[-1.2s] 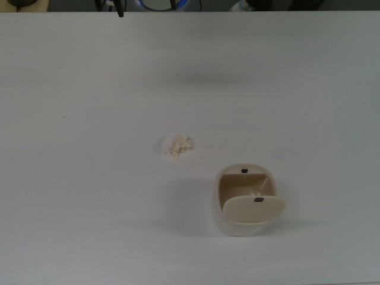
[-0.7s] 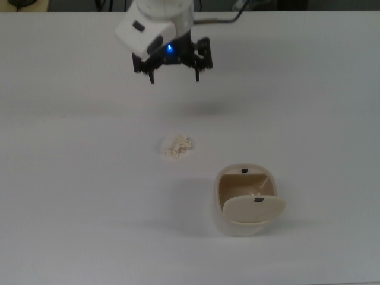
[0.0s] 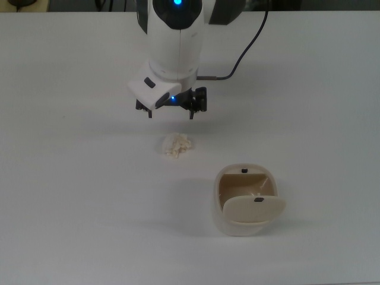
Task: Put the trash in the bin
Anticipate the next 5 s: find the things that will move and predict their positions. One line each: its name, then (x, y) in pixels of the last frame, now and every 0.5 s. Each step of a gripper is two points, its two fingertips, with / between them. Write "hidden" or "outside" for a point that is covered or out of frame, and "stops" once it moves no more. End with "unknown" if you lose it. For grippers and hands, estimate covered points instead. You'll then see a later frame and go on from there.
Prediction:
crumpled white paper ball: (177, 145) (177, 145) (177, 146) (180, 142) (220, 143) (248, 153) (240, 175) (229, 198) (229, 196) stops
gripper: (154, 116)/(191, 117) (160, 133)/(194, 137) (160, 144)/(186, 148) (172, 146)/(182, 148) (210, 138)/(213, 138) (245, 173)/(247, 173) (231, 175)/(254, 182) (223, 167)/(265, 180) (209, 131)/(250, 140) (166, 70)/(210, 75) (110, 56)/(156, 60)

